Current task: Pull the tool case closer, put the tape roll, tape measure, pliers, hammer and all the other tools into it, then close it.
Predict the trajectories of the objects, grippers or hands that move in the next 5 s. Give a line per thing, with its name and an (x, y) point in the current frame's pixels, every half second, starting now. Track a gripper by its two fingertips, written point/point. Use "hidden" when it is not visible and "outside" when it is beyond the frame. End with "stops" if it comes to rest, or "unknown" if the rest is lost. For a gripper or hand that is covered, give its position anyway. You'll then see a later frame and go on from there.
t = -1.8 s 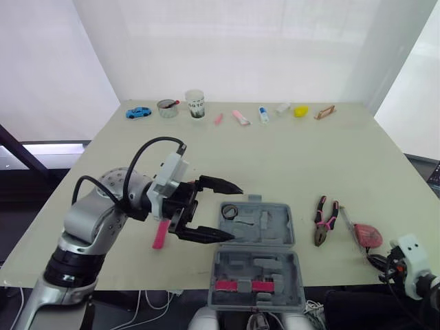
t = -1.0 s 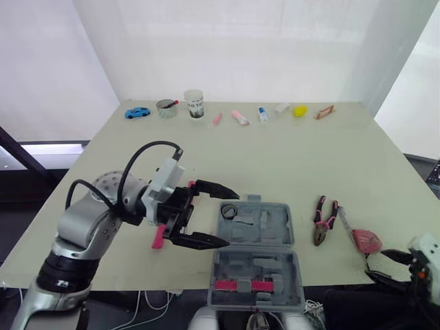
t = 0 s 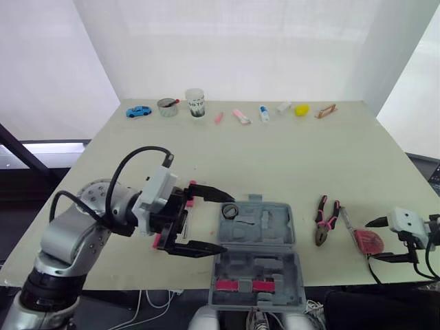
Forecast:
pink tape measure: (368, 242) (367, 241) (367, 241) (367, 241) (366, 242) (366, 243) (365, 244) (370, 232) (349, 216) (308, 203) (288, 208)
left gripper: (235, 200)/(228, 250) (230, 200)/(224, 250) (227, 199)/(221, 250) (228, 199)/(221, 249) (229, 198)/(222, 249) (230, 198)/(222, 248) (230, 198)/(222, 248) (230, 197)/(222, 247) (224, 192)/(218, 239) (213, 184)/(212, 226) (202, 185)/(203, 224)
right gripper: (365, 225)/(368, 256) (363, 226)/(366, 255) (359, 227)/(360, 254) (359, 227)/(358, 255) (359, 228)/(357, 255) (360, 228)/(355, 255) (361, 231)/(357, 257) (367, 220)/(362, 244) (345, 206)/(342, 228) (304, 195)/(302, 216) (285, 201)/(283, 219)

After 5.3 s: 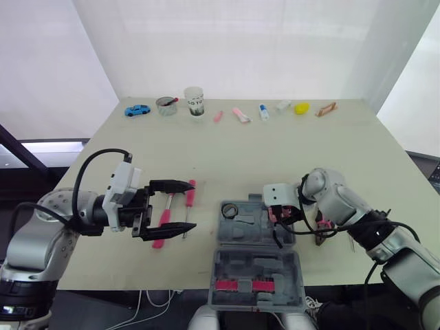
left gripper: (195, 187)/(197, 225) (195, 187)/(197, 225) (195, 188)/(197, 226) (193, 188)/(196, 226) (192, 187)/(195, 224) (192, 186)/(195, 223) (191, 185)/(195, 222) (166, 199)/(178, 226) (141, 214)/(161, 231) (104, 239)/(130, 250) (135, 208)/(154, 230)
right gripper: (277, 206)/(275, 223) (276, 210)/(273, 225) (277, 199)/(272, 223) (275, 194)/(272, 212) (269, 193)/(267, 205) (271, 201)/(269, 213) (272, 203)/(269, 214) (309, 211)/(303, 221) (347, 219)/(336, 228) (388, 248)/(364, 258) (351, 229)/(325, 237)

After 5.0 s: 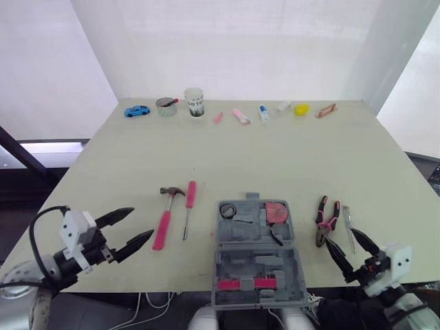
pink and black pliers: (325, 221) (325, 221) (325, 220) (323, 218) (314, 212) (281, 207) (257, 216) (247, 229) (243, 230) stops
left gripper: (135, 208)/(154, 230) (186, 197)/(195, 231) (210, 196)/(212, 237) (218, 199)/(218, 240) (219, 197)/(218, 238) (203, 197)/(201, 237) (186, 201)/(182, 239) (176, 208)/(171, 245) (179, 214)/(173, 254) stops
right gripper: (351, 229)/(325, 237) (340, 233)/(311, 237) (330, 231)/(312, 233) (327, 230)/(319, 231) (321, 223)/(314, 225) (294, 210)/(289, 218) (274, 213)/(271, 223) (264, 224)/(262, 231) (261, 226)/(259, 235) (236, 203)/(237, 228) (240, 213)/(239, 226)

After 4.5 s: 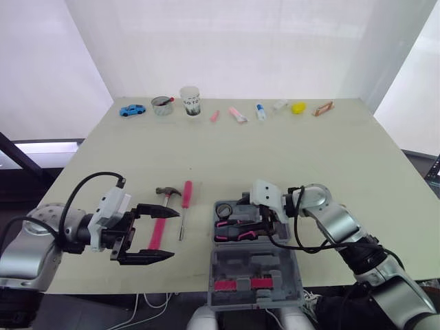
left gripper: (180, 214)/(175, 254) (179, 214)/(175, 253) (179, 214)/(177, 252) (179, 214)/(180, 250) (168, 206)/(179, 237) (134, 207)/(155, 227) (133, 215)/(153, 236) (132, 222)/(151, 245) (162, 222)/(173, 251) (186, 247)/(186, 249) (192, 250)/(192, 252)
right gripper: (236, 203)/(237, 228) (240, 213)/(239, 226) (242, 221)/(241, 225) (245, 218)/(244, 221) (272, 201)/(270, 204) (355, 223)/(351, 227) (363, 226)/(354, 237) (372, 230)/(357, 247) (340, 219)/(329, 244) (305, 239)/(305, 241) (296, 241)/(296, 243)

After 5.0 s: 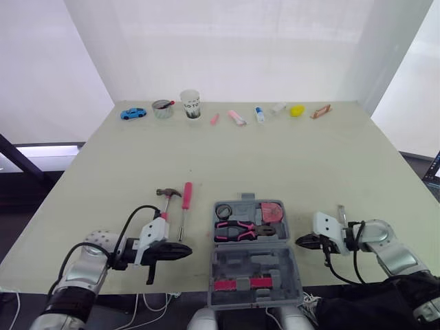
pink tape measure: (273, 213) (273, 213) (273, 213) (273, 213) (274, 212) (275, 207) (274, 203) (273, 196) stops
pink and black pliers: (244, 232) (244, 232) (244, 232) (245, 231) (246, 230) (247, 225) (247, 219) (246, 212) stops
grey tool case: (254, 256) (254, 256) (254, 256) (255, 254) (255, 253) (257, 247) (255, 241) (255, 232) (255, 229) stops
black tape roll: (225, 212) (225, 212) (225, 212) (225, 211) (227, 210) (228, 206) (228, 201) (228, 195) stops
left gripper: (192, 250)/(192, 252) (199, 250)/(199, 252) (206, 250)/(206, 252) (216, 246)/(216, 248) (220, 242)/(220, 244) (222, 237)/(222, 239) (222, 231)/(222, 233) (222, 223)/(222, 225) (223, 220)/(223, 222) stops
right gripper: (296, 241)/(296, 243) (291, 242)/(291, 244) (286, 243)/(286, 245) (285, 242)/(285, 245) (286, 242)/(286, 244) (287, 236)/(287, 238) (285, 231)/(285, 233) (283, 223)/(283, 225) (284, 219)/(284, 221) stops

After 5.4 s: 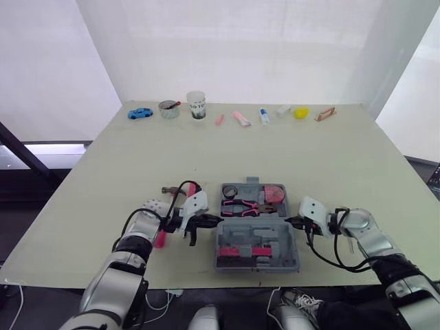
left gripper: (224, 219)/(224, 221) (220, 217)/(220, 219) (205, 211)/(207, 216) (154, 200)/(167, 214) (114, 218)/(137, 231) (99, 227)/(123, 240) (137, 213)/(155, 235) (176, 199)/(186, 230) (207, 195)/(208, 234) (214, 198)/(211, 240) (215, 199)/(211, 241)
right gripper: (285, 219)/(285, 221) (296, 214)/(296, 216) (313, 206)/(309, 211) (351, 193)/(330, 207) (384, 216)/(359, 229) (399, 229)/(372, 239) (383, 225)/(357, 233) (367, 222)/(341, 227) (359, 225)/(337, 228) (351, 226)/(342, 228) (354, 222)/(337, 224)

